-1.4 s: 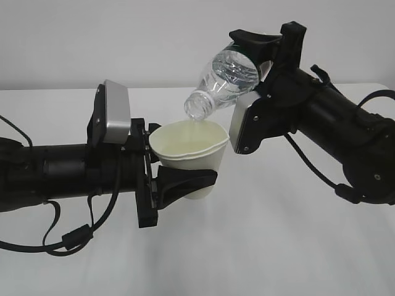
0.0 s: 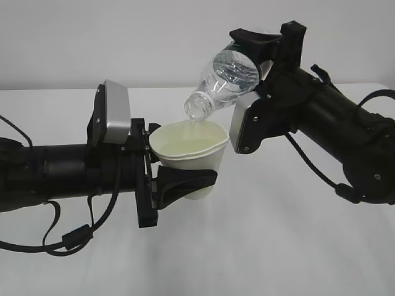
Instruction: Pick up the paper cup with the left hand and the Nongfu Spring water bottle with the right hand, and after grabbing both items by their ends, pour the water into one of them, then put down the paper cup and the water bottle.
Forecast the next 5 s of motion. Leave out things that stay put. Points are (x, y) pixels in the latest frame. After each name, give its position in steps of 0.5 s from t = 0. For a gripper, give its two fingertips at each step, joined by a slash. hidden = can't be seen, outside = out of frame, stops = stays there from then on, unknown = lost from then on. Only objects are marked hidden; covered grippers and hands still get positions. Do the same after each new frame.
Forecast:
clear plastic water bottle: (231, 75) (231, 75) (231, 75) (232, 74) (233, 73) (235, 70) (238, 67) (242, 63) (250, 57) (260, 51) (270, 45)
robot's right gripper: (233, 65)/(239, 35) (233, 65)/(239, 35) (233, 65)/(239, 35) (233, 65)/(239, 35) (234, 65)/(241, 34) (236, 64)/(245, 33) (237, 63)/(248, 31) (239, 61)/(253, 30) (244, 59)/(261, 28) (251, 56)/(272, 27) (257, 53)/(281, 26)

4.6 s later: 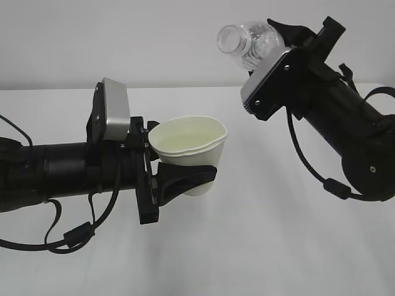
clear plastic water bottle: (261, 50) (272, 44) (286, 39) (298, 35) (307, 36) (316, 38) (319, 41) (314, 49) (313, 57) (320, 71) (330, 86)
robot's right gripper: (252, 55)/(273, 26) (259, 53)/(283, 26) (269, 50)/(297, 28) (281, 48)/(311, 30) (292, 47)/(324, 34) (297, 54)/(329, 45) (294, 67)/(325, 59) (290, 76)/(320, 68) (287, 82)/(316, 77) (292, 100)/(321, 95) (299, 114)/(329, 111)

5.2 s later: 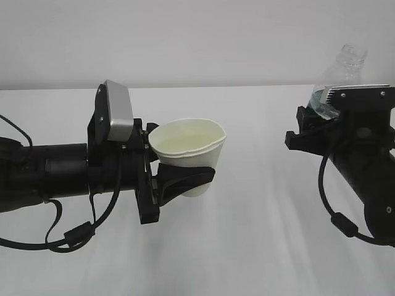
white paper cup: (188, 155) (187, 154) (182, 146) (171, 132) (157, 114) (137, 98) (116, 94) (86, 88) (58, 84) (37, 83) (26, 94)
clear plastic water bottle: (334, 90) (342, 99) stops
robot's left gripper: (201, 147)/(210, 171) (200, 148)/(210, 171) (195, 141)/(206, 162) (182, 126)/(196, 141) (166, 109)/(182, 120) (143, 95)/(162, 102) (122, 95)/(140, 101) (91, 89)/(110, 93) (63, 85)/(83, 88) (37, 84)/(58, 85) (32, 93)/(53, 95)
robot's right gripper: (303, 114)/(333, 112) (310, 126)/(340, 124) stops

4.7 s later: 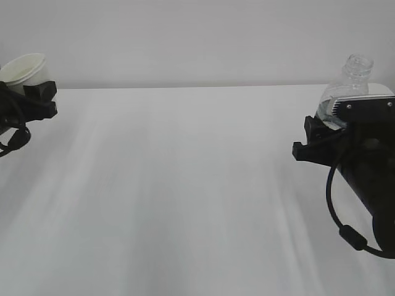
white paper cup: (28, 83) (24, 103) (21, 122) (21, 135) (23, 141) (29, 143) (35, 142) (40, 142) (44, 142) stops
robot's left gripper: (32, 84)/(53, 86) (28, 96)/(49, 99) (24, 124)/(46, 126) (26, 138)/(47, 140) (26, 141)/(47, 142) (30, 145)/(50, 146) (36, 141)/(55, 143) (44, 143)/(61, 144) (47, 144)/(65, 145) (47, 144)/(65, 145) (41, 144)/(69, 146)

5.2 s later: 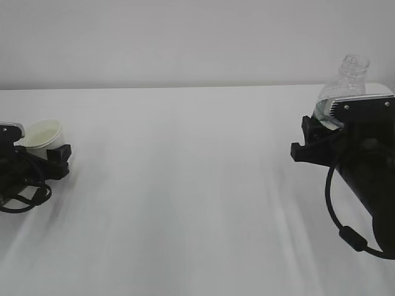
clear plastic water bottle: (338, 101) (339, 100) (339, 100) (336, 104) (327, 114) (318, 121) (309, 127) (309, 128) (309, 131) (310, 133) (310, 136)
robot's left gripper: (38, 148)/(67, 149) (31, 152)/(62, 153) (17, 165)/(50, 166) (16, 141)/(49, 145) (14, 122)/(48, 128) (16, 122)/(49, 127) (16, 122)/(49, 128) (16, 122)/(48, 127) (16, 122)/(48, 127) stops
robot's right gripper: (307, 124)/(338, 120) (308, 122)/(338, 118) (308, 121)/(339, 118) (306, 127)/(336, 124) (298, 134)/(326, 131) (289, 141)/(316, 138) (287, 148)/(313, 145) (286, 149)/(313, 146) (282, 148)/(317, 144) (283, 146)/(318, 142) (290, 158)/(326, 154)

